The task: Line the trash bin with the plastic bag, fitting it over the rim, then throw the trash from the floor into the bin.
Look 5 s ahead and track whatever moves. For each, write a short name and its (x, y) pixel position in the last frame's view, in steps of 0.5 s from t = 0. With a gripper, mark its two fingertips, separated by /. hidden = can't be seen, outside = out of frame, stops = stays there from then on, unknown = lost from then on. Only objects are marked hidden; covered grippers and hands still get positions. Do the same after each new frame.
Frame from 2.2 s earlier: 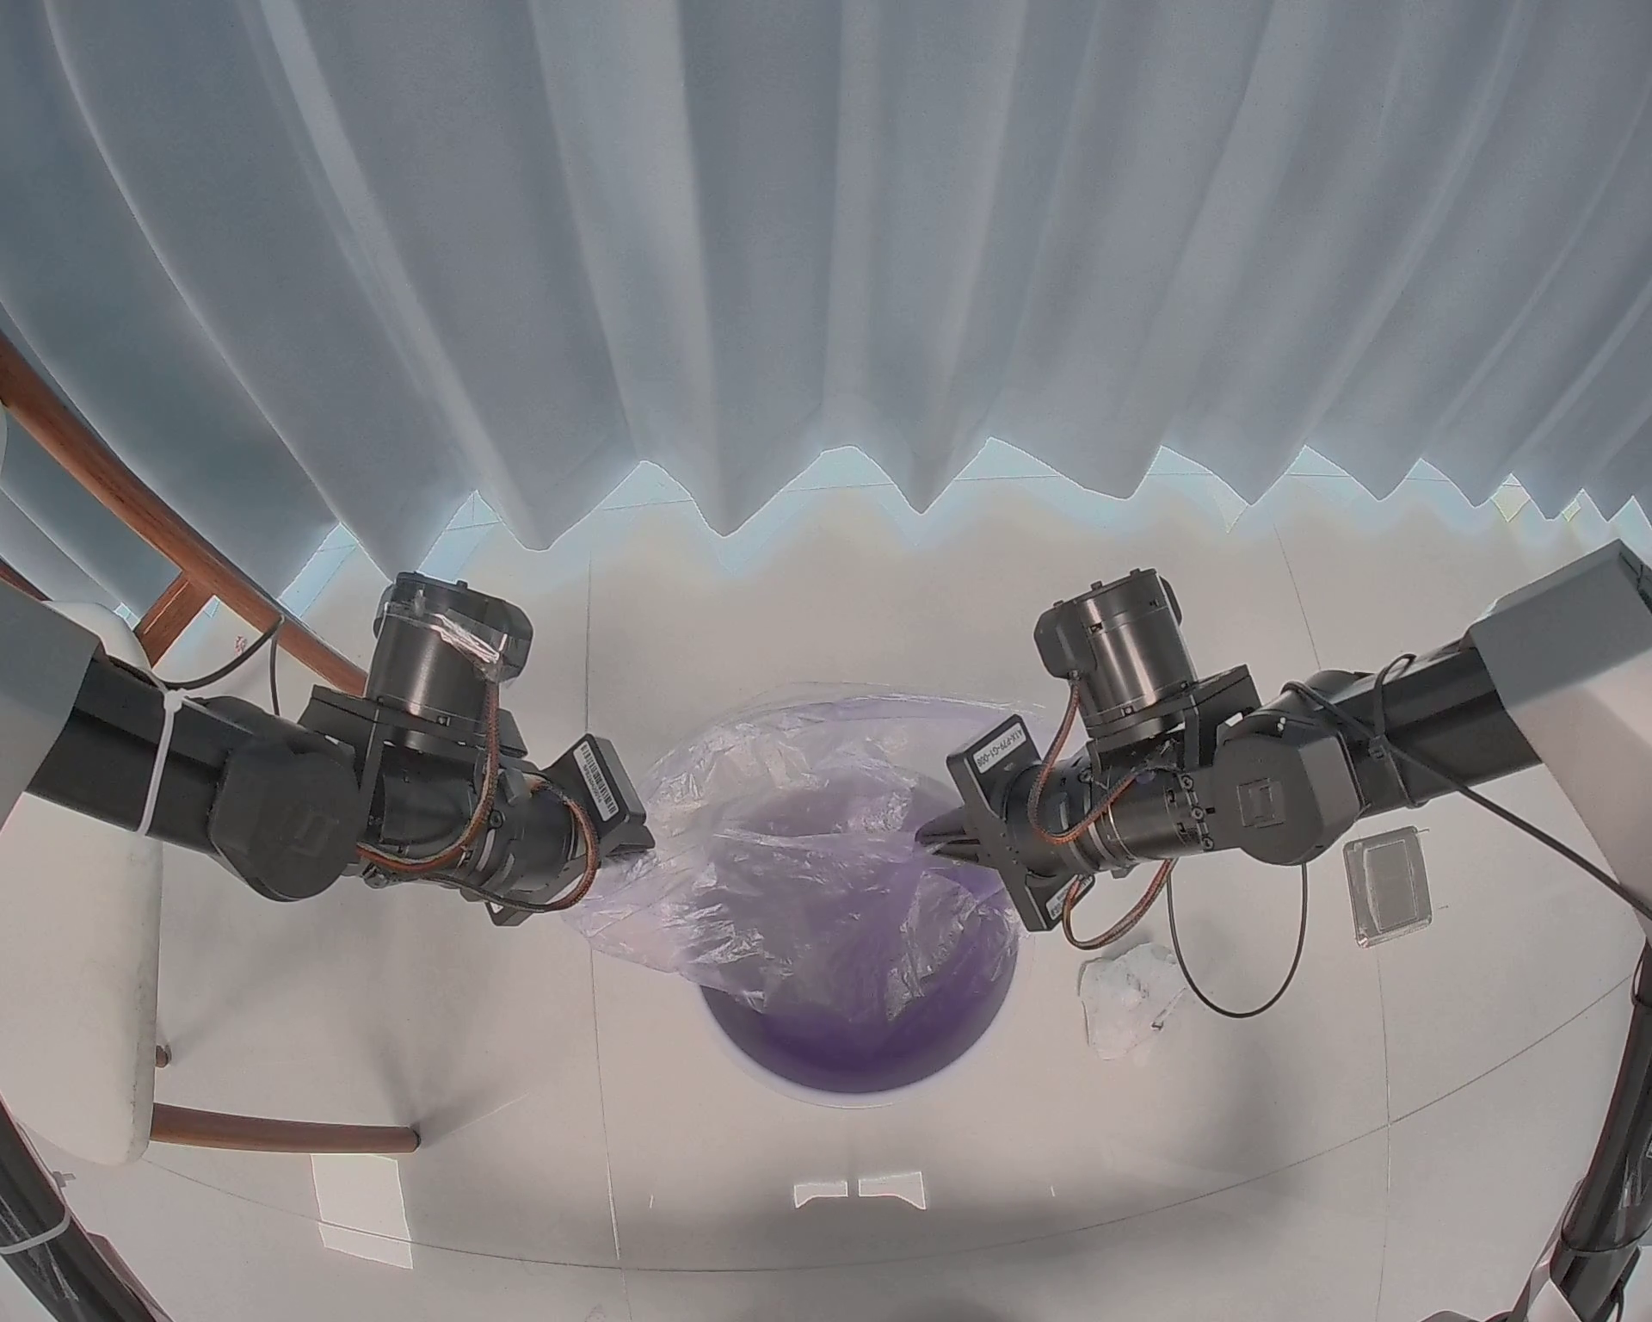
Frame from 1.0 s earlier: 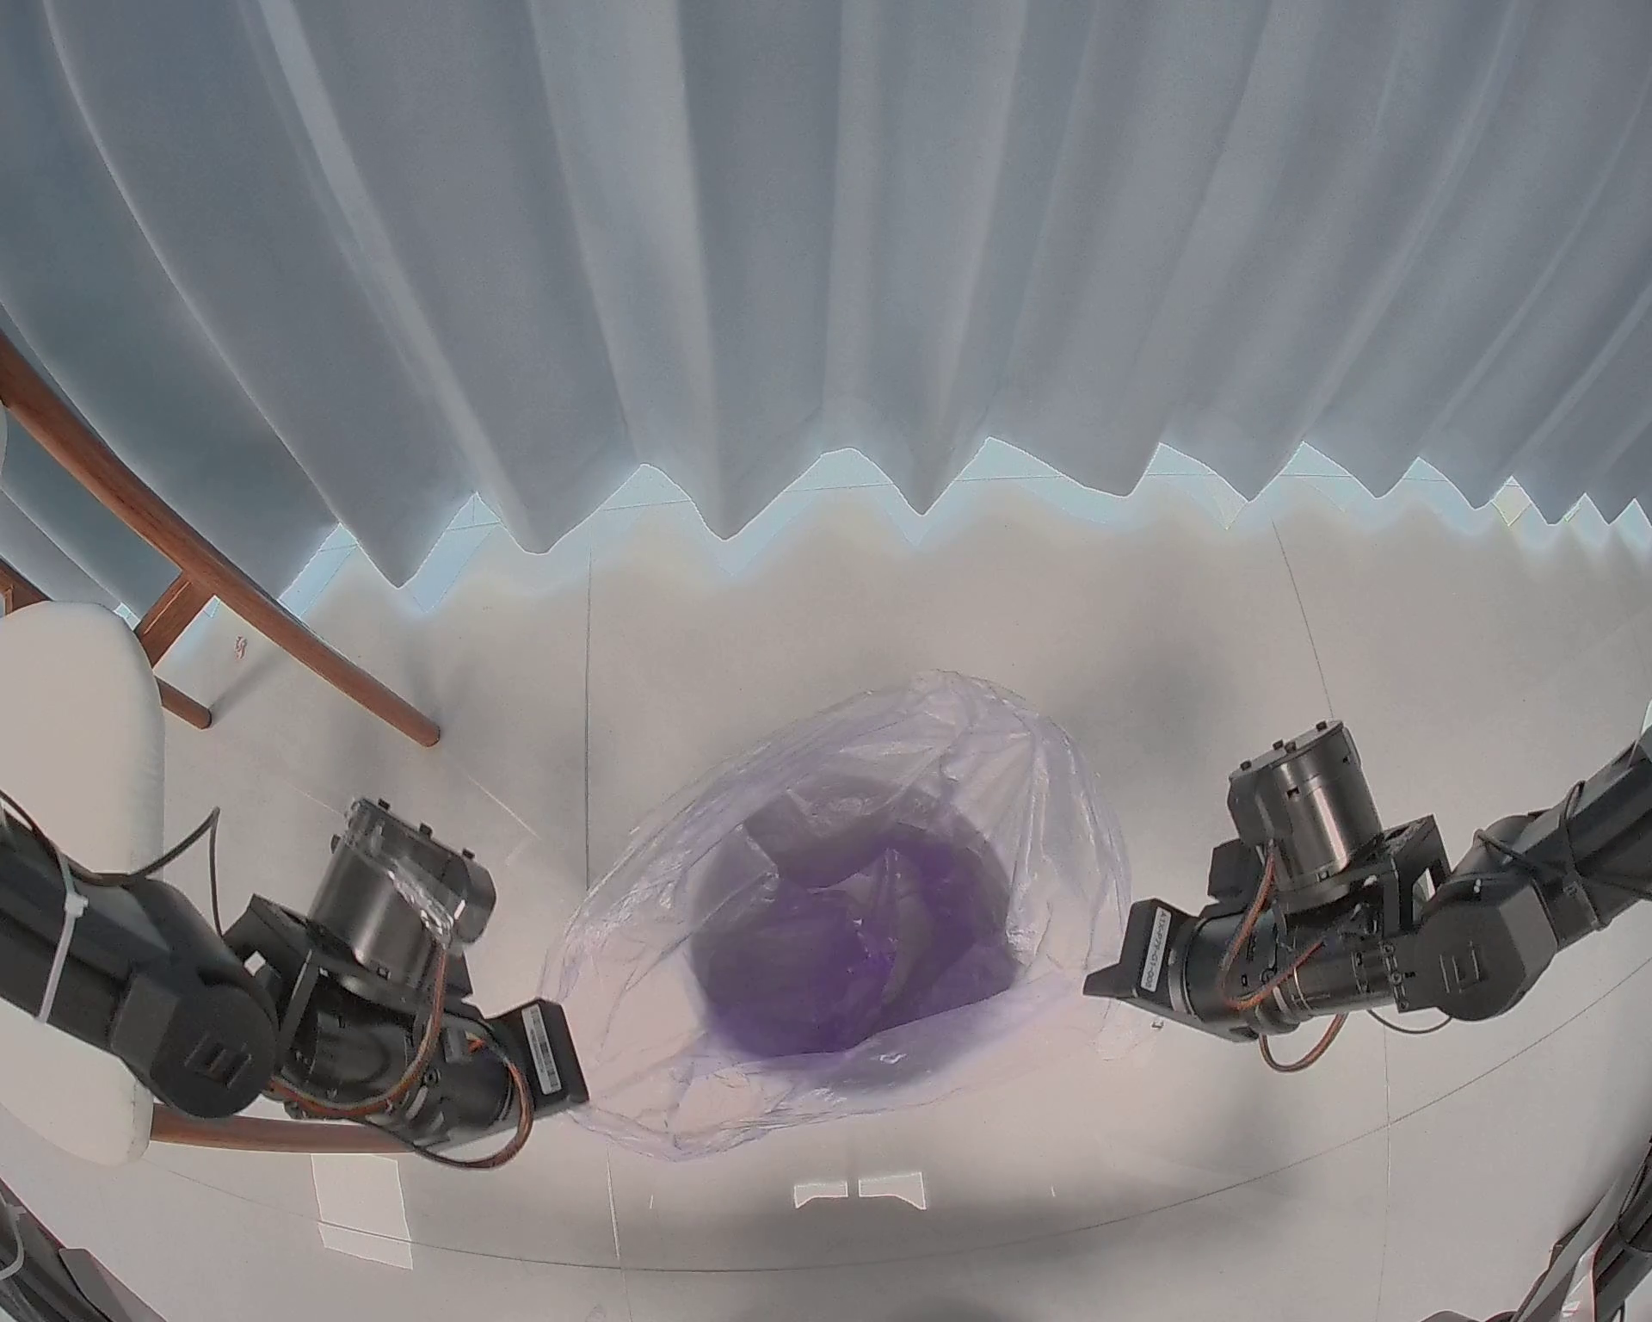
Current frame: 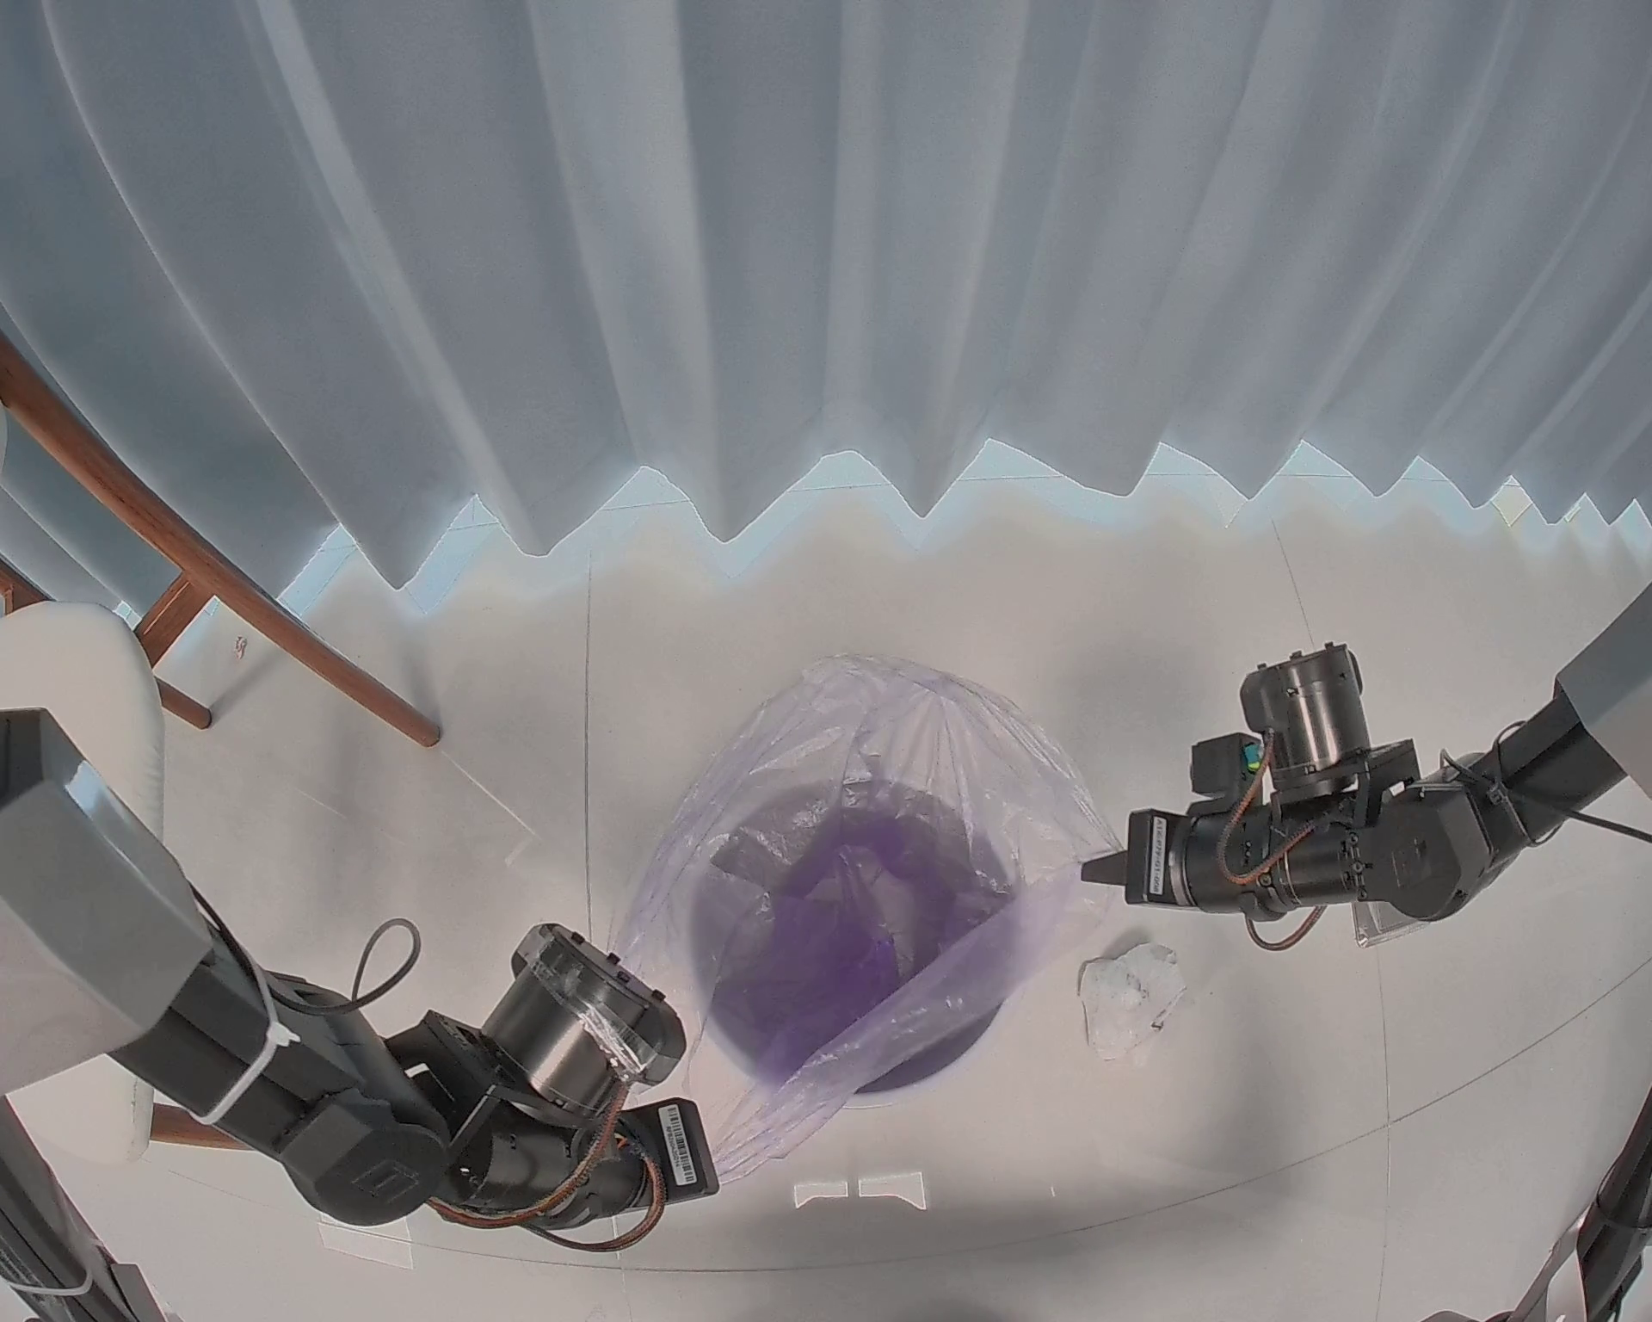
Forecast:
translucent purple plastic bag: (852, 904) (870, 918) (884, 930) (875, 931) (866, 932) (860, 912) (856, 878) (864, 868) (867, 881) (861, 902) (862, 950)
round purple trash bin: (857, 937) (857, 937) (857, 937) (857, 937) (857, 937) (857, 937) (857, 937) (857, 937) (857, 937) (859, 941) (860, 980)
robot's left gripper: (681, 1174)/(688, 1173) (705, 1185)/(712, 1183) (616, 1146)/(758, 1095) (529, 936)/(659, 897) (611, 894)/(739, 885) (668, 884)/(689, 881) (686, 822)/(692, 819) (676, 847)/(681, 845) (673, 869)/(678, 867) (641, 905)/(646, 902) (634, 965)/(639, 962)
robot's right gripper: (1089, 877)/(1095, 878) (1142, 904)/(1147, 904) (1144, 915)/(1149, 915) (1130, 925)/(1135, 925) (1123, 921)/(1128, 921) (1129, 913)/(1134, 913) (1112, 799)/(1117, 801) (1104, 803)/(1109, 806) (1104, 838)/(1109, 841) (1109, 867)/(1114, 869) (1124, 916)/(1129, 919)

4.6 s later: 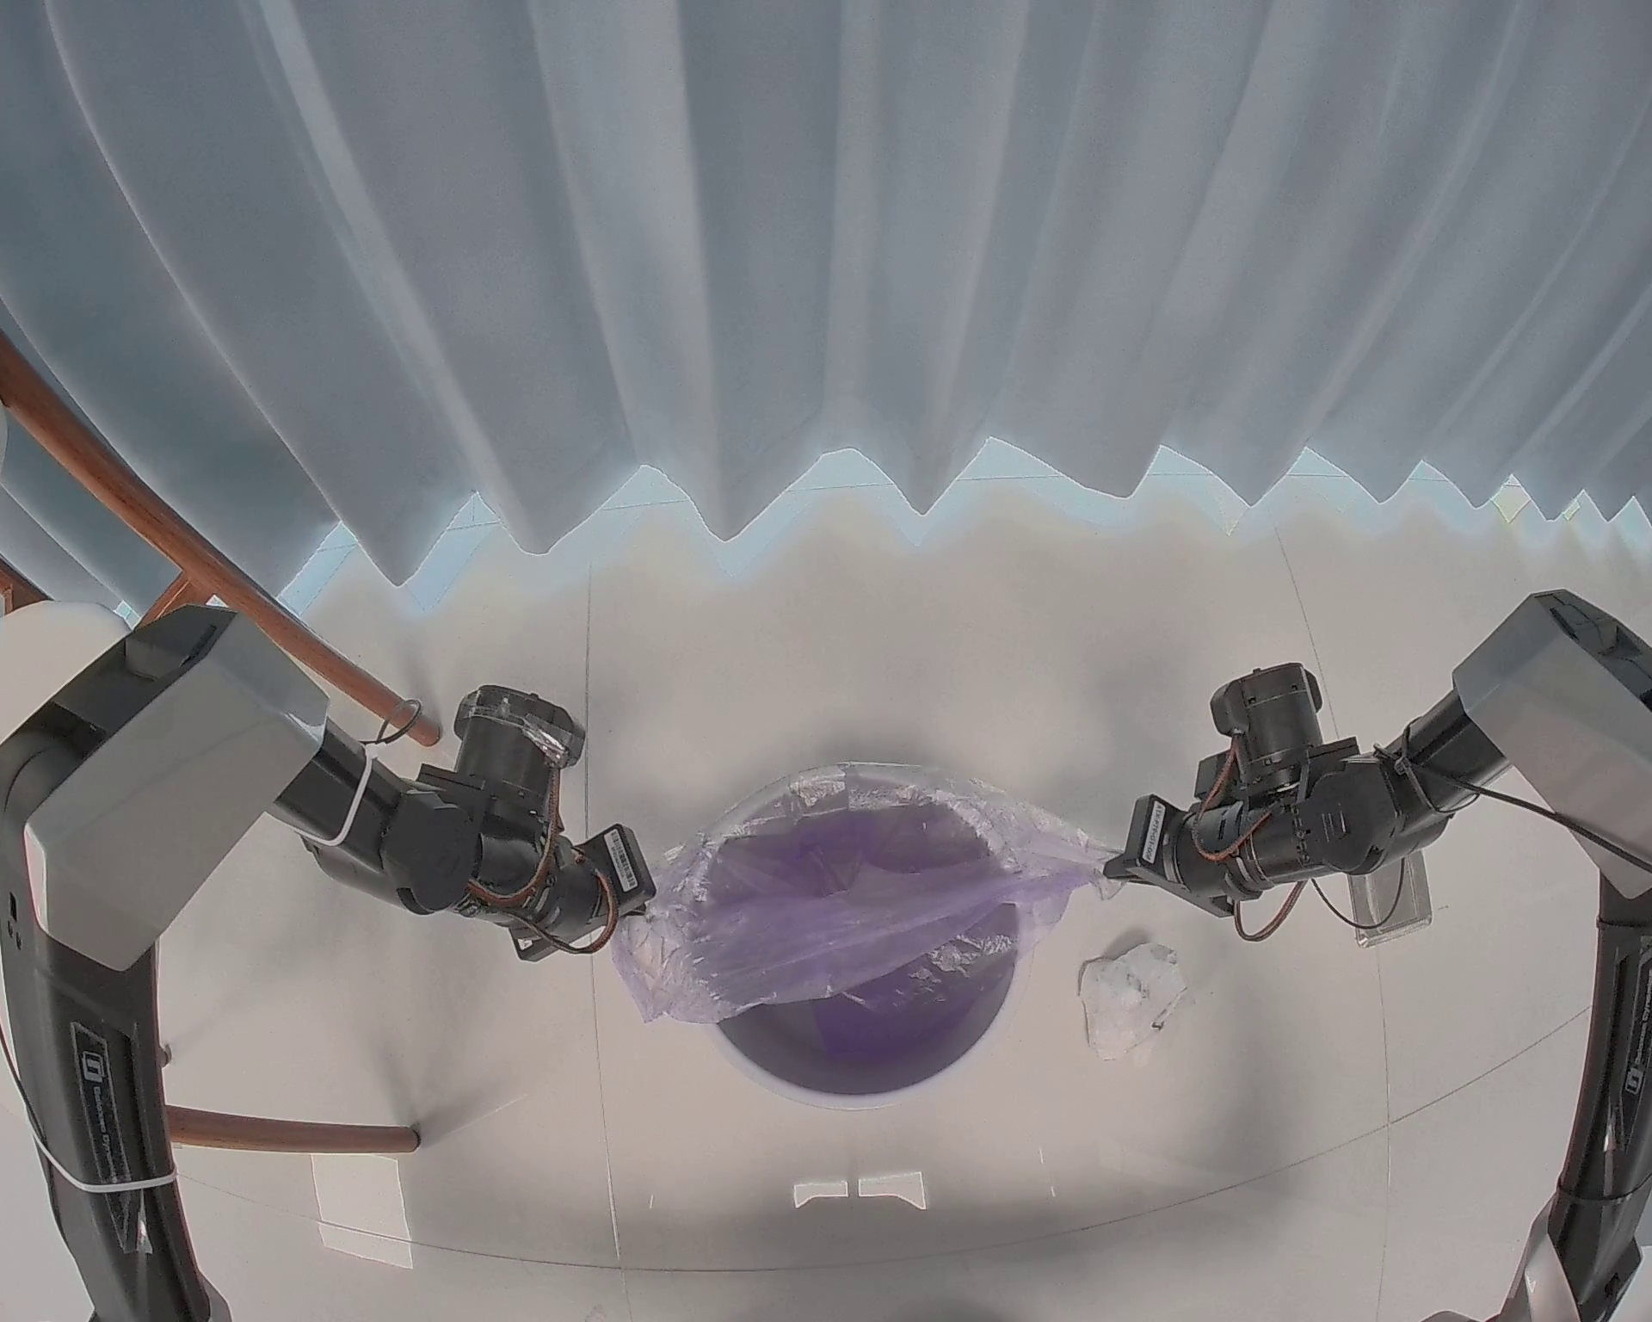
translucent purple plastic bag: (860, 906) (862, 961) (858, 965) (848, 938) (843, 905) (863, 899) (878, 916) (881, 934) (879, 942) (874, 944) (866, 943)
round purple trash bin: (860, 942) (860, 989) (865, 981) (865, 951) (865, 918) (865, 904) stops
robot's left gripper: (639, 910)/(644, 908) (627, 975)/(644, 967) (554, 977)/(657, 918) (543, 1073)/(622, 980) (490, 1048)/(559, 950) (579, 1090)/(671, 1007) (680, 1123)/(794, 1056) (762, 1037)/(819, 995) (728, 1130)/(734, 1128) (716, 1147)/(722, 1145) (708, 1164)/(715, 1163)
robot's right gripper: (1112, 877)/(1117, 879) (1127, 917)/(1135, 920) (1116, 837)/(1181, 931) (1008, 867)/(1067, 998) (931, 839)/(993, 958) (1000, 960)/(1004, 966) (1047, 1111)/(1053, 1115) (1039, 1136)/(1045, 1139) (1036, 1111)/(1045, 1117) (1057, 973)/(1145, 1041) (1097, 986)/(1105, 991)

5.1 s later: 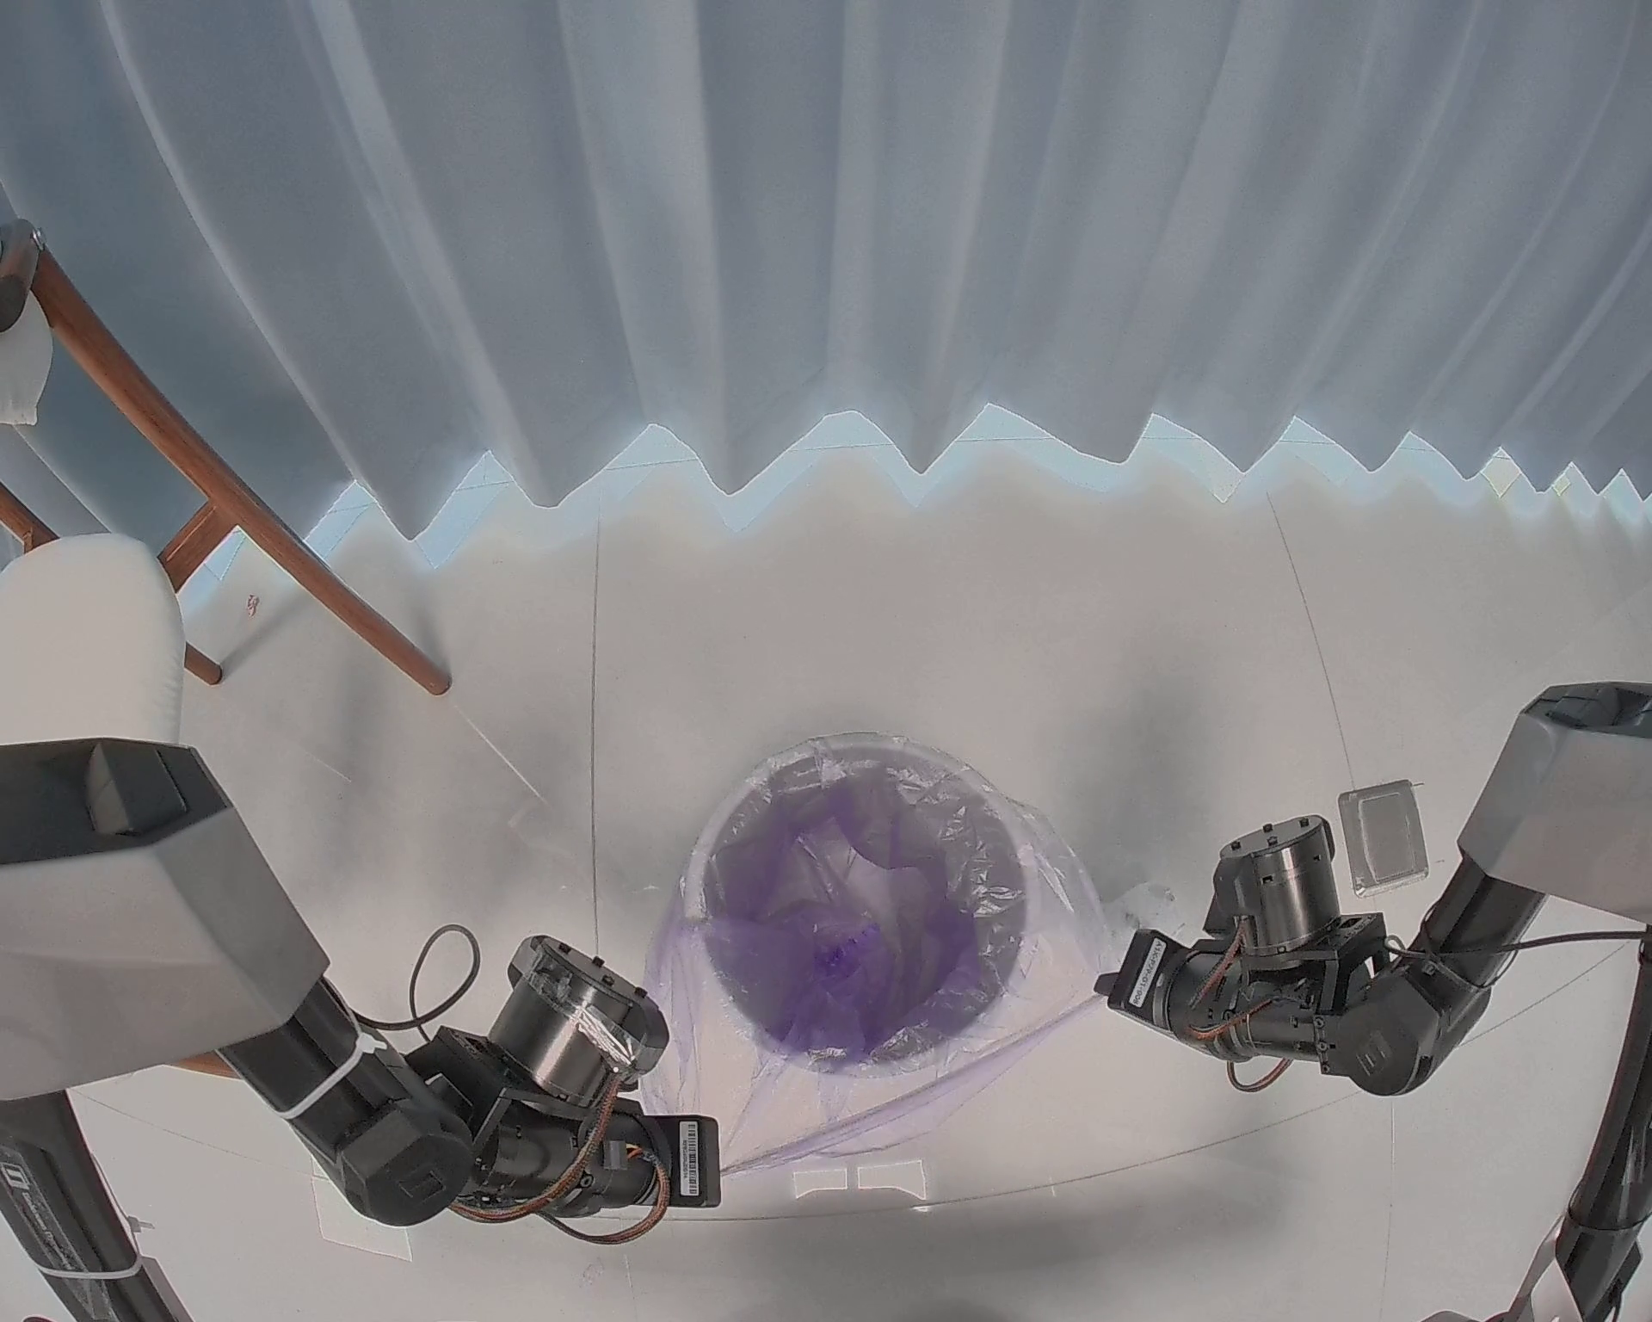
robot's left gripper: (705, 1166)/(712, 1166) (691, 1116)/(698, 1116) (705, 1132)/(711, 1132) (634, 1123)/(764, 1139) (488, 1056)/(598, 1028) (533, 1007)/(631, 974) (572, 967)/(665, 931) (588, 917)/(678, 878) (569, 923)/(660, 884) (487, 879)/(584, 823) (374, 871)/(462, 800)
robot's right gripper: (1105, 988)/(1111, 991) (1106, 954)/(1111, 957) (1071, 937)/(1130, 969) (1104, 958)/(1186, 1016) (1155, 941)/(1228, 1011) (1165, 928)/(1237, 1001) (1165, 926)/(1237, 1000) (1169, 928)/(1241, 1001) (1172, 939)/(1246, 1010) (1128, 944)/(1207, 1006) (1033, 944)/(1120, 991)

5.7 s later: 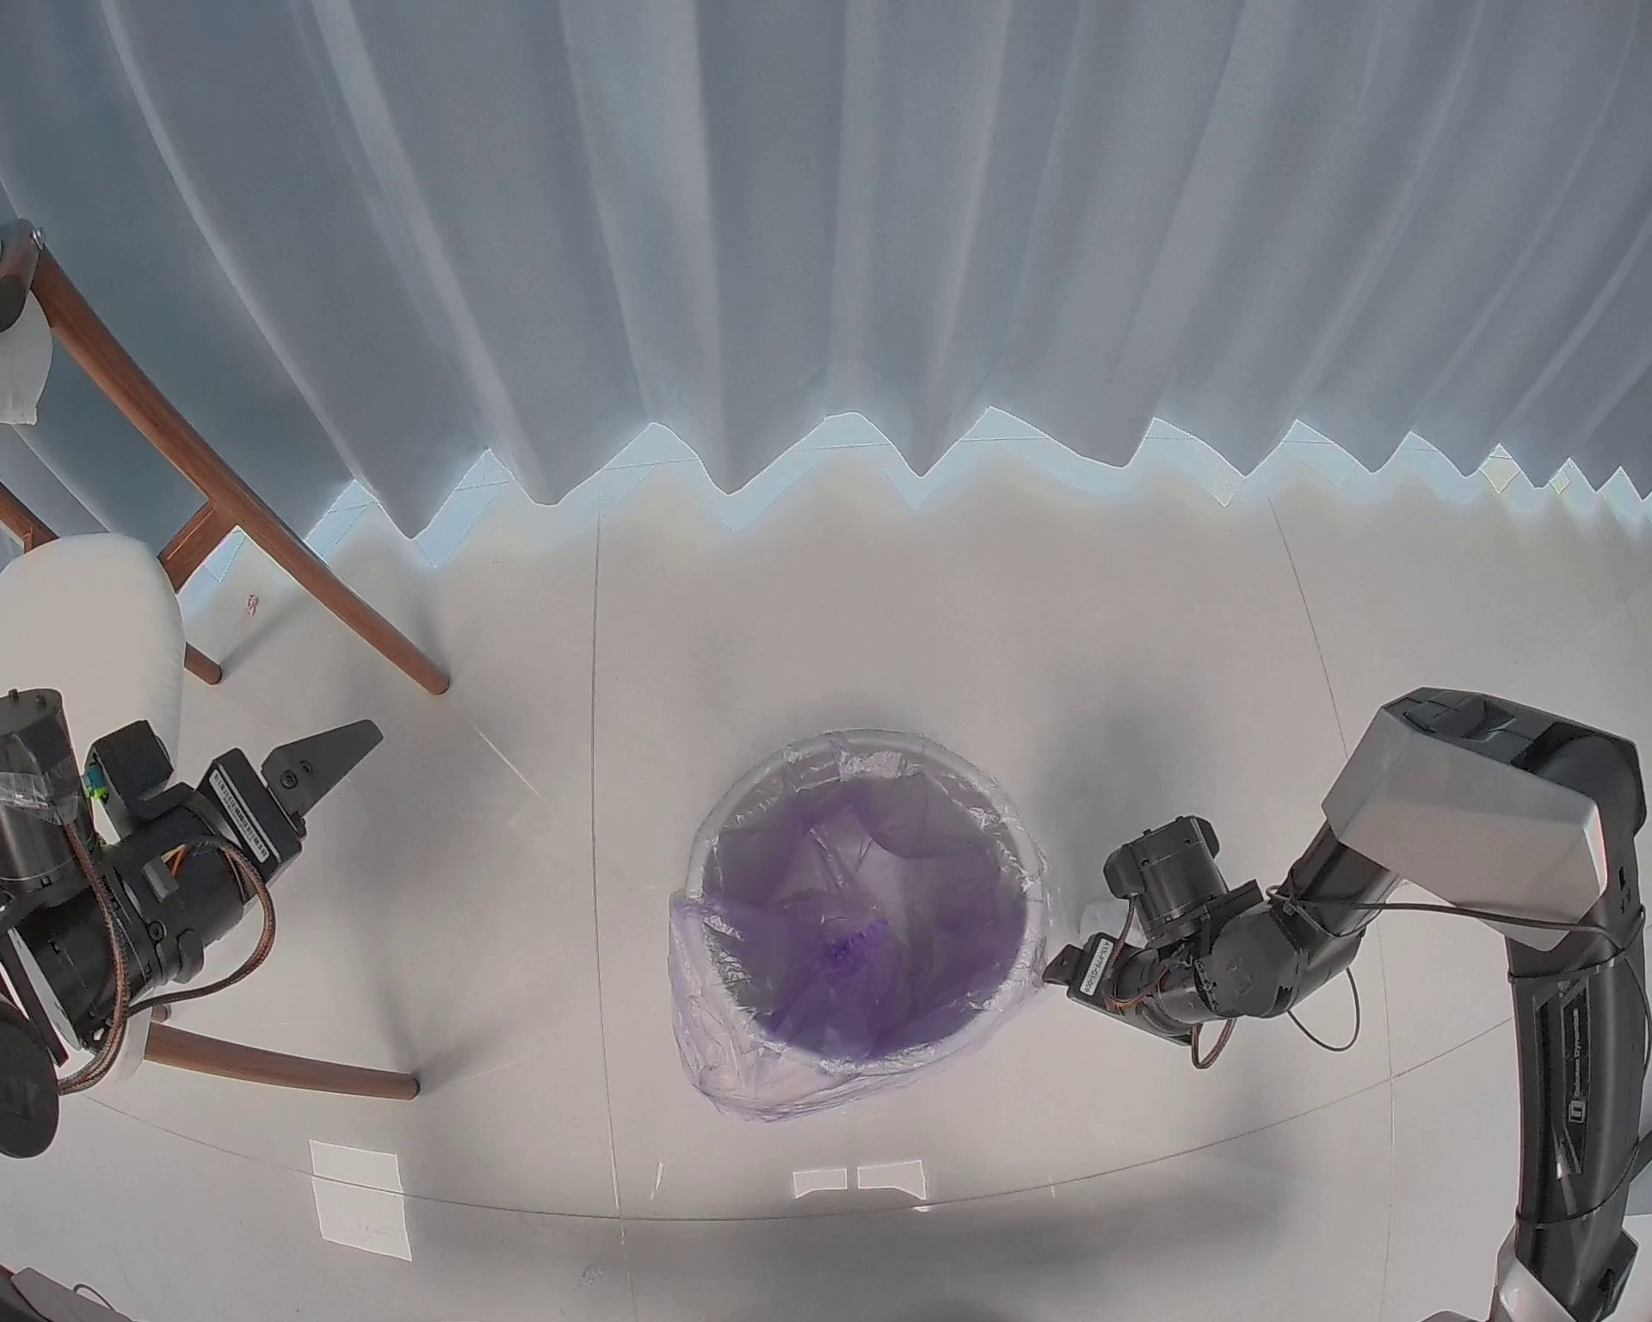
translucent purple plastic bag: (857, 922) (857, 922) (857, 922) (854, 922) (858, 890) (862, 859) (872, 821) (905, 762) (923, 745) (921, 746) (933, 733)
round purple trash bin: (865, 904) (865, 904) (865, 904) (865, 904) (878, 871) (890, 839) (911, 798) (956, 731) (966, 713) (961, 709) (975, 691)
robot's left gripper: (302, 817)/(375, 735) (309, 816)/(381, 736) (340, 842)/(417, 770) (329, 855)/(405, 784) (315, 860)/(389, 789) (317, 853)/(390, 782) (480, 966)/(556, 904) (600, 913)/(649, 839) (648, 928)/(695, 846) (696, 884)/(737, 792) (706, 870)/(708, 866)
robot's right gripper: (1054, 980)/(1150, 1020) (1098, 958)/(1185, 1025) (1065, 934)/(1163, 999) (983, 948)/(1096, 996) (942, 947)/(1042, 990) (982, 964)/(996, 972) (995, 916)/(1006, 931) (994, 900)/(1002, 920) (995, 889)/(1003, 911) (982, 903)/(991, 925) (988, 889)/(996, 911)

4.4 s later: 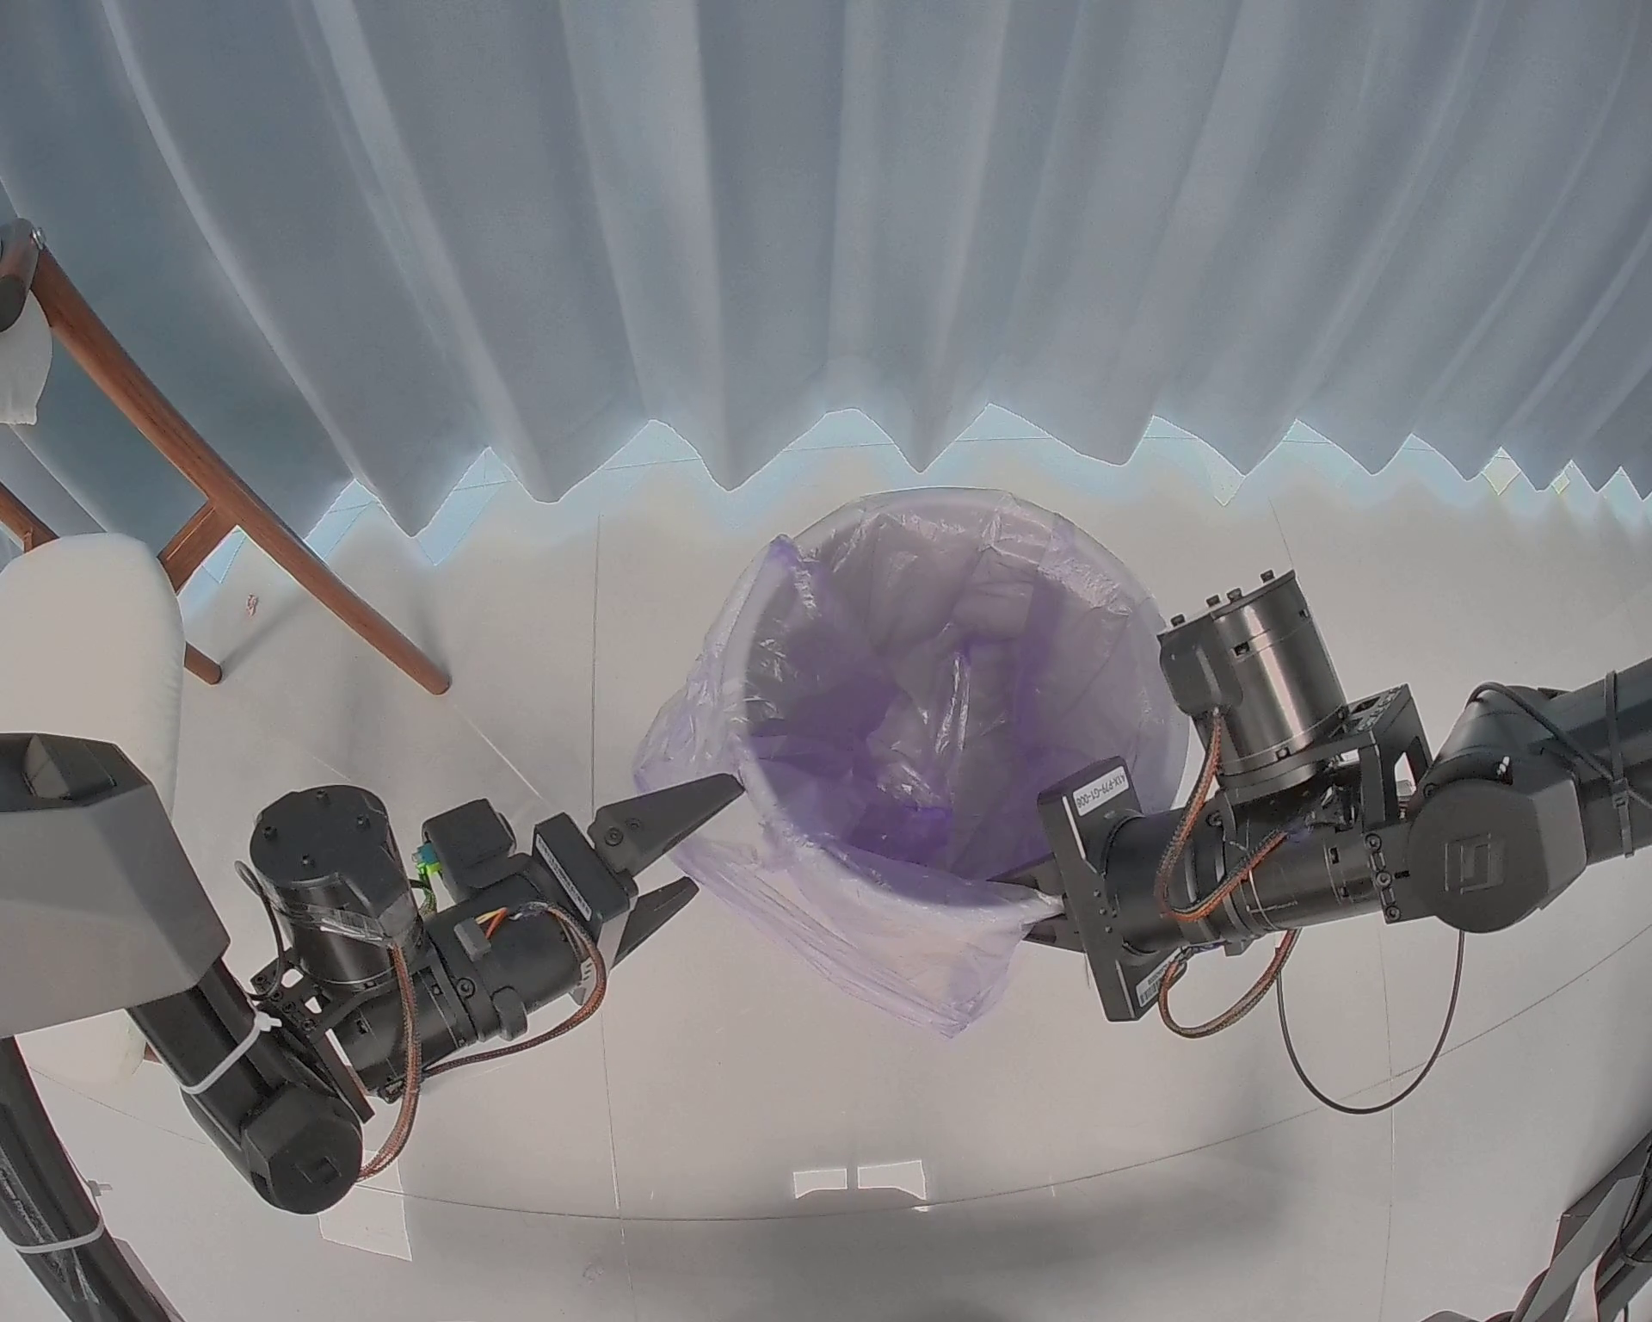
translucent purple plastic bag: (919, 749) (930, 736) (943, 718) (972, 690) (989, 679) (990, 683) (988, 689) (987, 695) (988, 703) (973, 729) (931, 836)
round purple trash bin: (958, 713) (972, 695) (987, 677) (1014, 658) (1034, 654) (1036, 659) (1032, 664) (1029, 669) (1026, 675) (1004, 702) (941, 818)
robot's left gripper: (691, 882)/(732, 788) (707, 864)/(710, 859) (698, 903)/(701, 899) (669, 934)/(729, 854) (839, 1054)/(937, 1016) (873, 925)/(961, 869) (902, 889)/(971, 842) (915, 898)/(918, 896) (885, 909)/(902, 897) (807, 936)/(897, 876) (599, 963)/(681, 916)
robot's right gripper: (983, 903)/(991, 925) (986, 893)/(994, 915) (1007, 864)/(1014, 888) (1018, 845)/(1023, 869) (1028, 802)/(1030, 826) (1025, 804)/(1027, 828) (1026, 803)/(1028, 827) (1024, 801)/(1026, 825) (1023, 798)/(1025, 822) (1024, 831)/(1029, 855) (1059, 967)/(1075, 975)

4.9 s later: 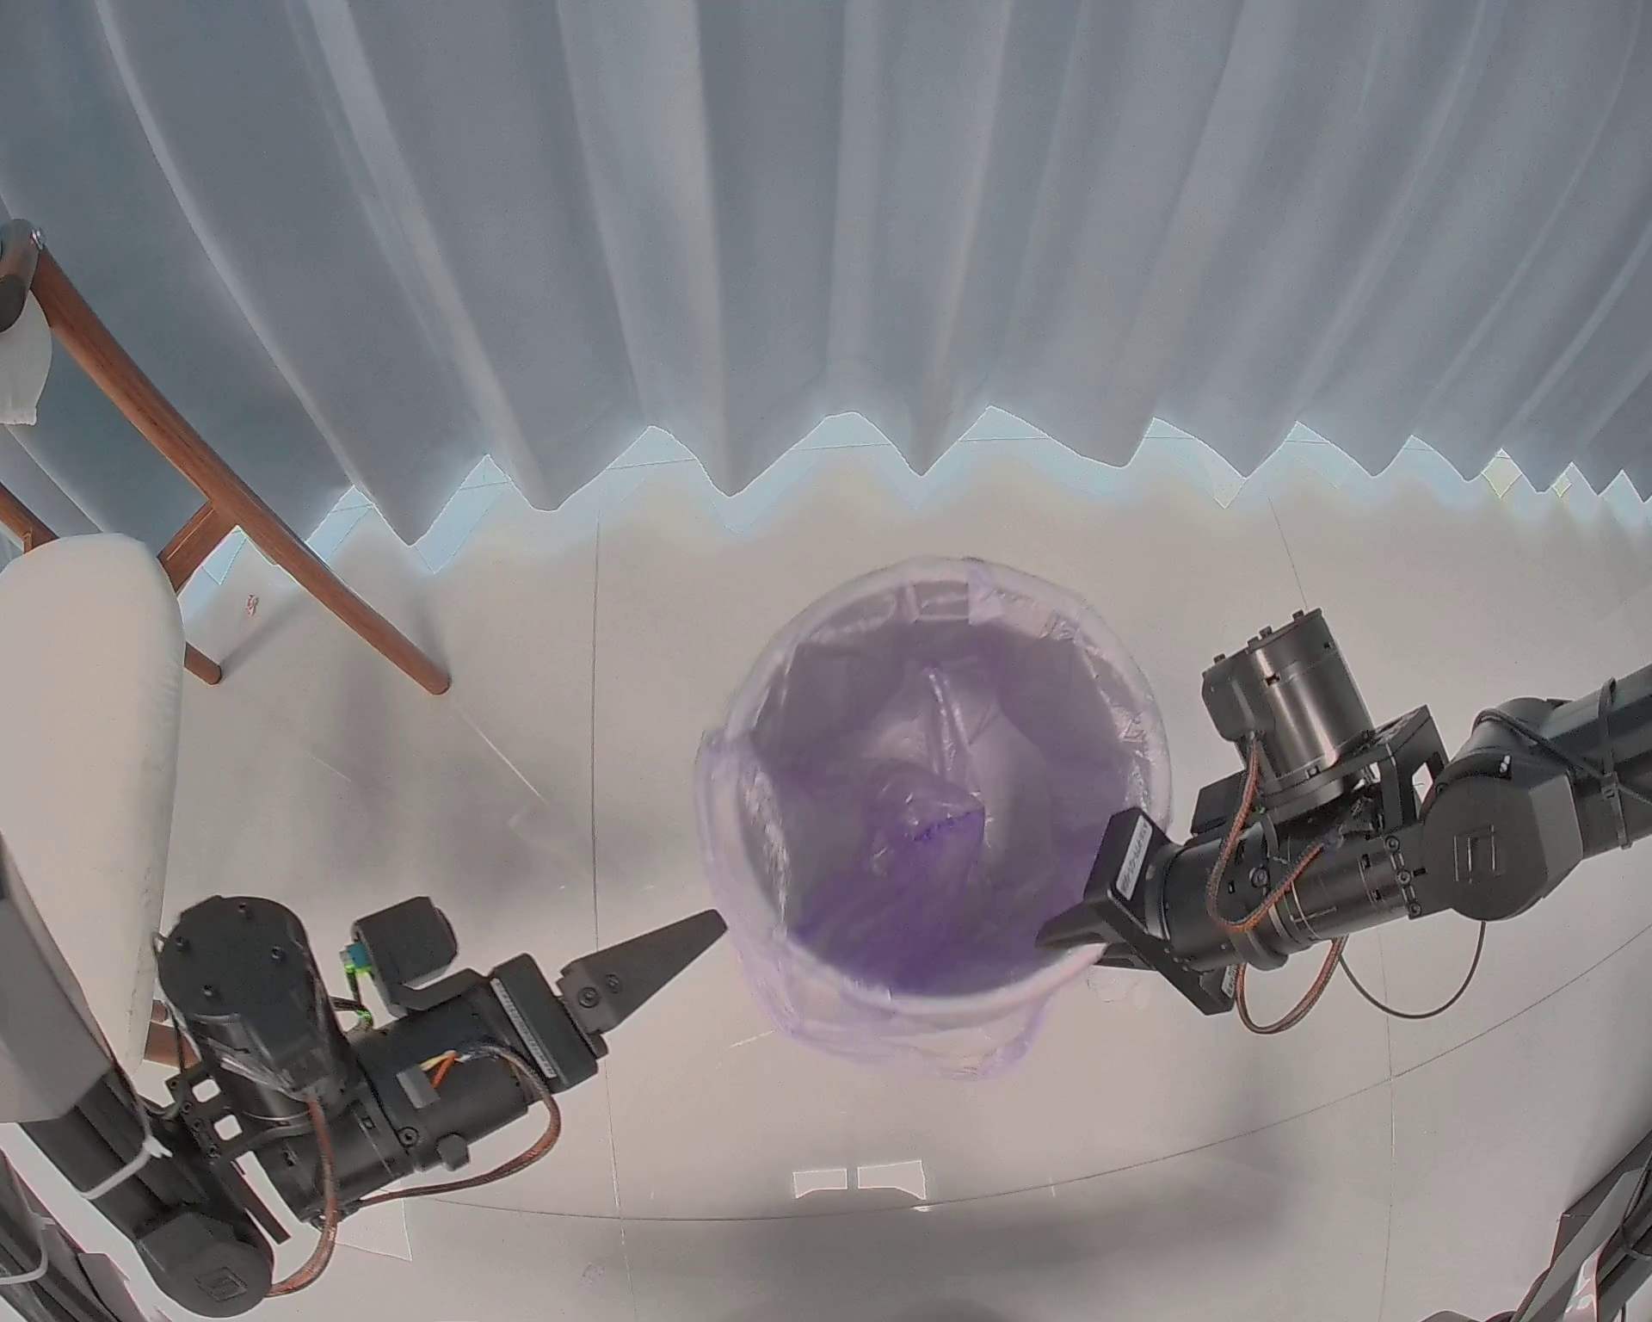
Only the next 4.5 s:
translucent purple plastic bag: (932, 816) (929, 914) (939, 929) (947, 917) (970, 899) (940, 964) (869, 936) (811, 983) (752, 1030) (718, 1059)
round purple trash bin: (942, 795) (934, 909) (945, 922) (955, 906) (971, 889) (928, 938) (868, 923) (809, 982) (750, 1041) (715, 1077)
robot's left gripper: (637, 977)/(716, 926) (552, 906)/(673, 898) (683, 1034)/(830, 1063) (719, 962)/(866, 938) (799, 935)/(818, 932) (744, 917)/(762, 913) (702, 899)/(718, 894) (652, 888)/(663, 894) (595, 920)/(605, 932) (610, 875)/(621, 883)
robot's right gripper: (1048, 944)/(1062, 956) (1088, 1014)/(1105, 1018) (1096, 1025)/(1113, 1029) (1097, 1016)/(1114, 1021) (1090, 1007)/(1116, 1015) (1108, 1053)/(1231, 1068) (1201, 923)/(1291, 976) (1270, 831)/(1328, 929) (1265, 903)/(1293, 973) (1214, 984)/(1262, 1028)

